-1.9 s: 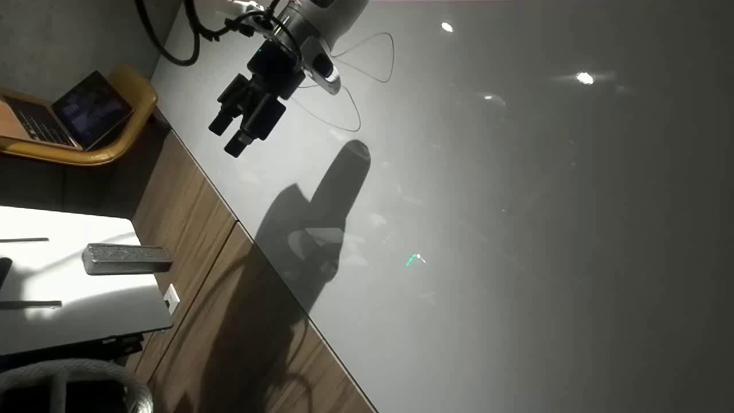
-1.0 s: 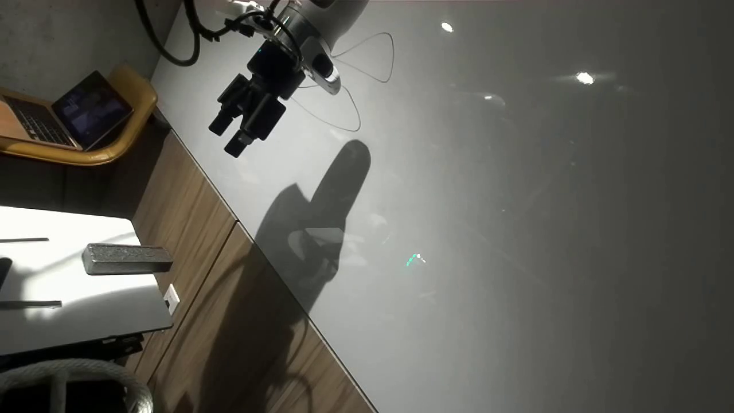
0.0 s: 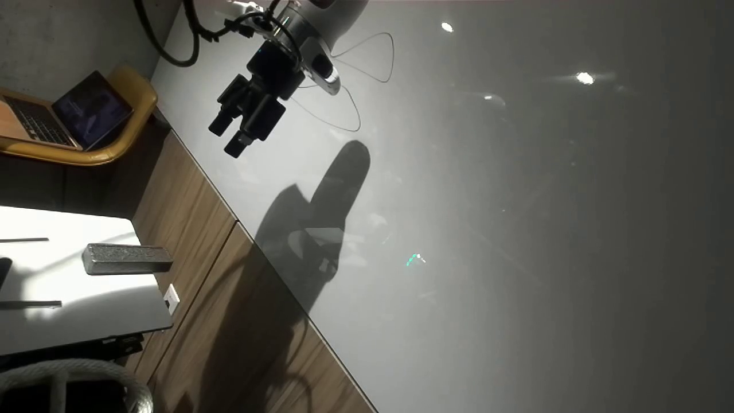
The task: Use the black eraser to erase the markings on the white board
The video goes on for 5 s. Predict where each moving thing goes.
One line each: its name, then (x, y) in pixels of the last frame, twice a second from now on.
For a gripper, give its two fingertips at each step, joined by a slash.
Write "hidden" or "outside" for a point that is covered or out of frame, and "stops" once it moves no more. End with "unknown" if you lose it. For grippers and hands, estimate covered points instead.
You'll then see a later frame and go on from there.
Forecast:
gripper: (230, 155)/(215, 136) (220, 187)/(205, 166) (181, 182)/(169, 163) (159, 196)/(146, 175) (163, 211)/(147, 187) (135, 228)/(117, 203) (125, 239)/(107, 212) (125, 238)/(108, 212) (127, 238)/(111, 212) (127, 242)/(111, 215) (124, 255)/(109, 228)

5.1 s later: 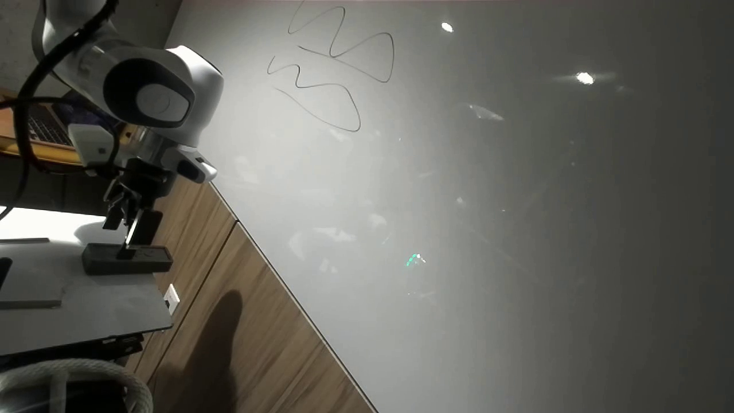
black eraser: (127, 259) (127, 259) (127, 259) (128, 260) (139, 239) (163, 150) (190, 66) (235, 23) hidden (303, 2) (299, 11)
gripper: (124, 258)/(110, 230) (127, 267)/(113, 239) (126, 268)/(114, 243) (122, 267)/(115, 251) (135, 245)/(125, 231) (147, 148)/(132, 137) (198, 67)/(182, 59) (242, 21)/(225, 16) outside (309, 2)/(294, 2) (304, 14)/(290, 13)

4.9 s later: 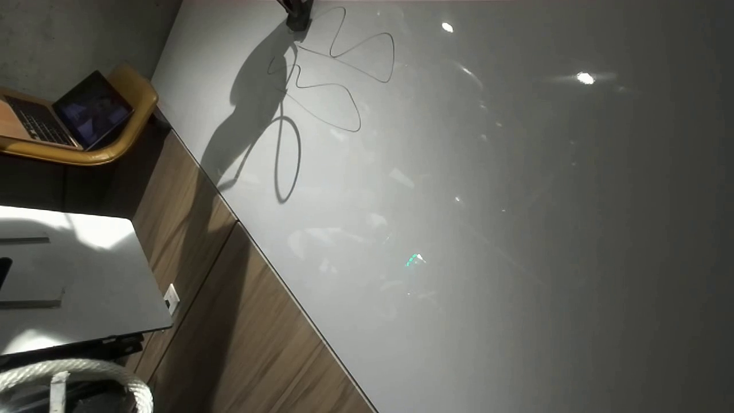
black eraser: (302, 9) (281, 25) (282, 28) (320, 27) (373, 43) (400, 51) (393, 50) (391, 57) (364, 52) (328, 45) (315, 34)
gripper: (305, 13)/(291, 12) (282, 32)/(268, 31) (284, 37)/(270, 37) (320, 28)/(306, 32) (380, 43)/(364, 50) (409, 68)/(390, 72) (390, 56)/(374, 56) (395, 74)/(378, 74) (372, 62)/(356, 62) (323, 55)/(309, 53) (316, 50)/(302, 49)

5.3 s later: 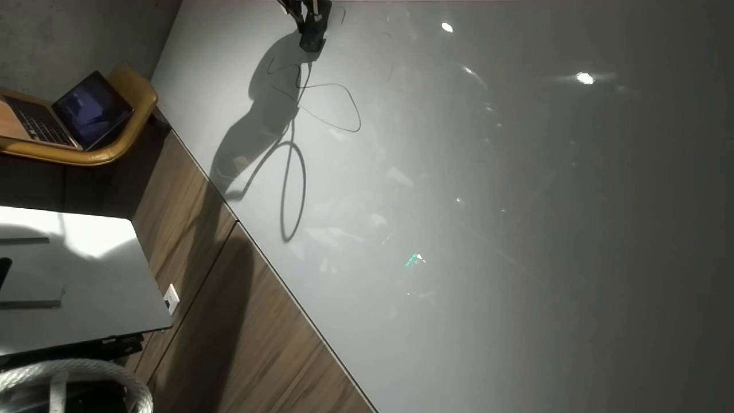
black eraser: (315, 25) (339, 3) (356, 31) (372, 63) (381, 91) (340, 96) (303, 75) (280, 57) (261, 56) (264, 63) (286, 93)
gripper: (319, 33)/(305, 33) outside (368, 22)/(352, 24) (392, 70)/(375, 72) (383, 107)/(367, 107) (341, 109)/(327, 108) (306, 86)/(292, 85) (282, 64)/(269, 64) (262, 66)/(249, 65) (267, 74)/(253, 72) (287, 108)/(272, 107)

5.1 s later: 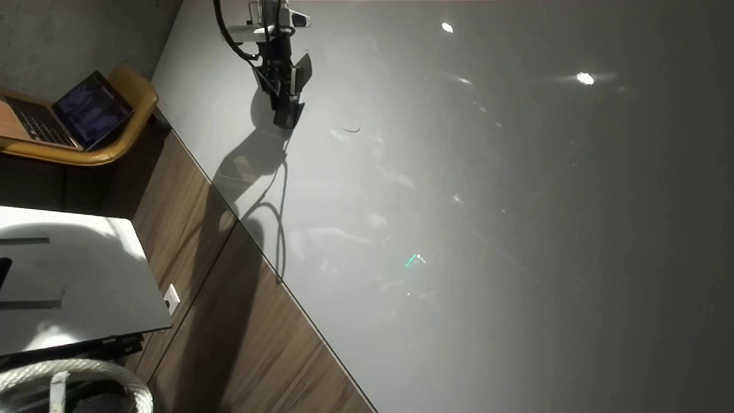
black eraser: (289, 98) (352, 111) (386, 117) (345, 90) (344, 76) (362, 103) (357, 119) (326, 115) (299, 87) (307, 46) (329, 44)
gripper: (292, 111)/(278, 110) (355, 125)/(339, 125) (396, 142)/(378, 140) (341, 101)/(325, 99) (344, 84)/(327, 82) (365, 121)/(347, 119) (372, 139)/(353, 136) (321, 133)/(305, 131) (299, 102)/(284, 102) (308, 51)/(292, 54) (352, 35)/(334, 39)

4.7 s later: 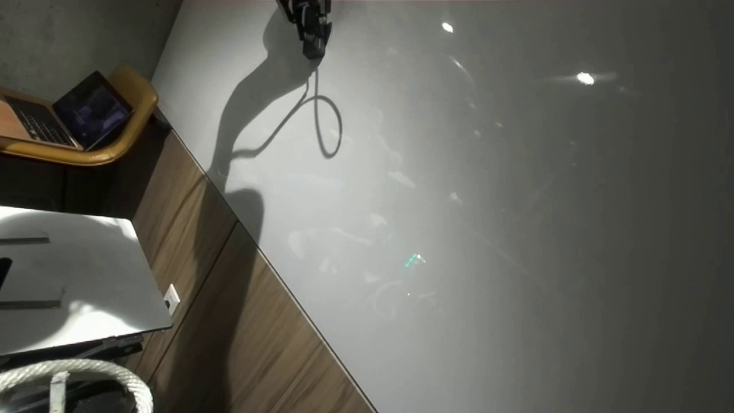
black eraser: (317, 32) (336, 50) (246, 120) (149, 194) (128, 217) (140, 218) (141, 226) (137, 239) (133, 252) (138, 262) (139, 264)
gripper: (322, 37)/(305, 41) (344, 60)/(326, 62) (252, 141)/(236, 135) (147, 204)/(133, 192) (109, 237)/(97, 222) (133, 228)/(121, 213) (141, 240)/(130, 225) (121, 262)/(114, 244) (119, 265)/(114, 246) (118, 272)/(109, 243) (116, 280)/(104, 246)

